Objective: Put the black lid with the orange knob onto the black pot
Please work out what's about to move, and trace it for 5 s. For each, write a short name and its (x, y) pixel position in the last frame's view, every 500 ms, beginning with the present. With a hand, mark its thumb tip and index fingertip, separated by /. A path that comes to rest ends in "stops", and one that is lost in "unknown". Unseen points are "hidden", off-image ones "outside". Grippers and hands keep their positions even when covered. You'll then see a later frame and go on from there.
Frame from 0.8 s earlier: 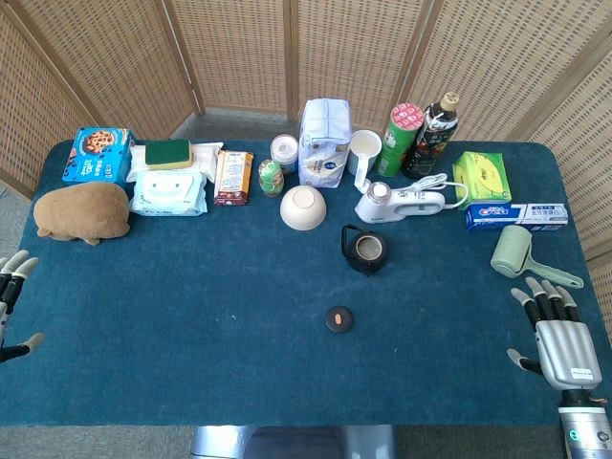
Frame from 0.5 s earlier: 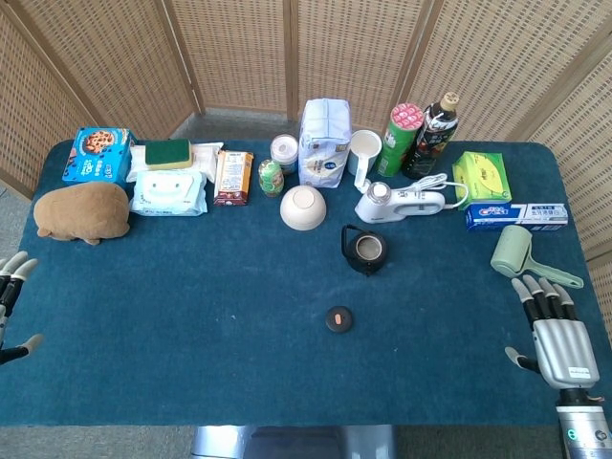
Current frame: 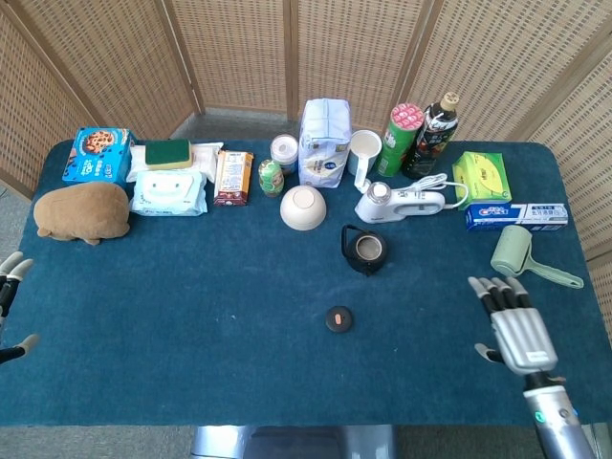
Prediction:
black lid with orange knob: (338, 319) (338, 319) (338, 319) (338, 319) (338, 319) (338, 319) (338, 319) (338, 321) (335, 321) (343, 299) (370, 255)
right robot hand: (476, 345)/(470, 278) (434, 345)/(417, 285) (395, 345)/(371, 291) (374, 348)/(349, 295) (362, 346)/(340, 298) (359, 340)/(340, 298) (353, 339)/(336, 298) (348, 337)/(333, 298) (344, 336)/(331, 300) (352, 315)/(340, 276) (377, 272)/(371, 234)

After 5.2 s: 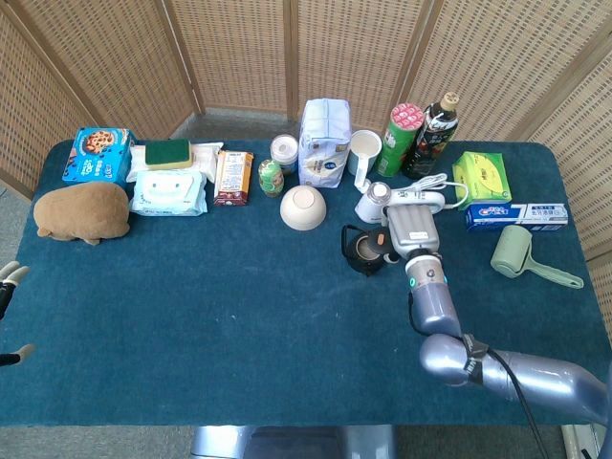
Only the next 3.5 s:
black lid with orange knob: (382, 240) (371, 241) (368, 242) (366, 243) stops
right robot hand: (387, 257)/(384, 220) (381, 256)/(374, 223) (376, 257)/(371, 224) (373, 258)/(369, 225) (373, 260)/(370, 225) (381, 260)/(379, 217) (412, 270)/(412, 219) (458, 299)/(468, 242)

